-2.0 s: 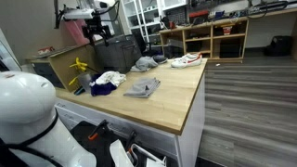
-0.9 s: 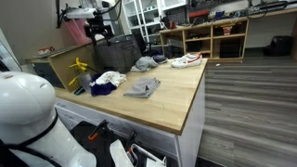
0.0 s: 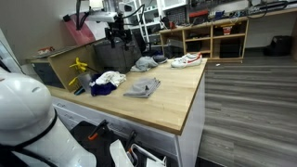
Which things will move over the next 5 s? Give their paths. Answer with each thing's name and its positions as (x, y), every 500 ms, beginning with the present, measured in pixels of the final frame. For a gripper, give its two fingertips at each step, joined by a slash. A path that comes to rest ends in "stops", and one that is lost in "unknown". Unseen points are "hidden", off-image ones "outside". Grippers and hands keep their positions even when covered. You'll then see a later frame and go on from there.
gripper: (127, 50)/(114, 48) (130, 52)/(118, 50) (137, 56)/(125, 54) (143, 55)/(130, 54) (143, 51)/(131, 50) (145, 62)/(132, 61) (147, 71)/(134, 69) (147, 76)/(135, 74) (149, 76)/(137, 73) (150, 76)/(138, 74) (154, 88)/(142, 85)

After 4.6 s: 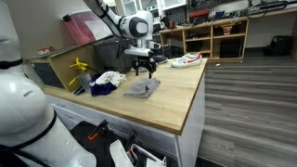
gripper: (150, 78)/(138, 76) (154, 89)/(143, 87) (153, 90)/(142, 86) (153, 89)/(142, 85) (152, 88)/(141, 84) (149, 89)/(140, 84) (145, 89)/(142, 87) (144, 87)/(144, 87) (142, 83)/(141, 83) (137, 81)/(137, 81) (133, 77)/(133, 77)

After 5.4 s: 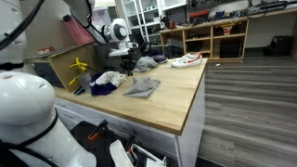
gripper: (132, 75)/(130, 76) (144, 76)/(136, 75) (153, 89)/(146, 83) (150, 90)/(146, 81) (149, 90)/(146, 82) (148, 90)/(147, 86) (147, 88)/(147, 87) (146, 84)/(146, 84) (146, 84)/(145, 84) (145, 84)/(145, 84) (142, 78)/(141, 78)

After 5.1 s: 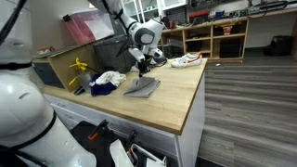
gray cloth: (142, 87) (141, 85) (138, 85) stops
gripper: (141, 77)/(141, 77) (131, 70)/(131, 70) (121, 68)/(121, 68) (116, 68)/(113, 66) (129, 71)/(120, 66) (145, 79)/(134, 74) (153, 87)/(141, 83) (158, 89)/(146, 86) (159, 90)/(148, 86) (156, 90)/(145, 87) (152, 89)/(147, 88)

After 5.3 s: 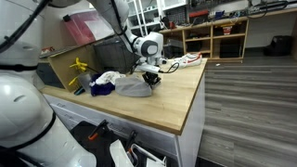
gray cloth: (137, 87) (144, 88) (152, 89) (157, 91) stops
gripper: (151, 89)/(150, 89) (157, 90)/(156, 90) (169, 93)/(168, 92) (176, 95)/(172, 94) (180, 92)/(169, 91) (177, 82)/(164, 82) (173, 78)/(161, 79) (169, 79)/(157, 79) (169, 80)/(156, 81) stops

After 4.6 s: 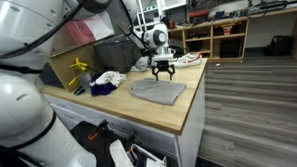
gray cloth: (157, 91) (157, 91) (157, 91) (157, 90) (157, 90) (157, 90) (157, 90) (157, 90) (157, 90) (156, 90) (151, 89)
gripper: (170, 80)/(158, 80) (170, 82)/(157, 83) (167, 83)/(160, 83) (164, 83)/(163, 83) (167, 82)/(159, 82) (166, 74)/(155, 75) (155, 74)/(150, 75) (146, 82)/(146, 82) (144, 85)/(143, 85) (141, 85)/(140, 85) (133, 85)/(132, 85)

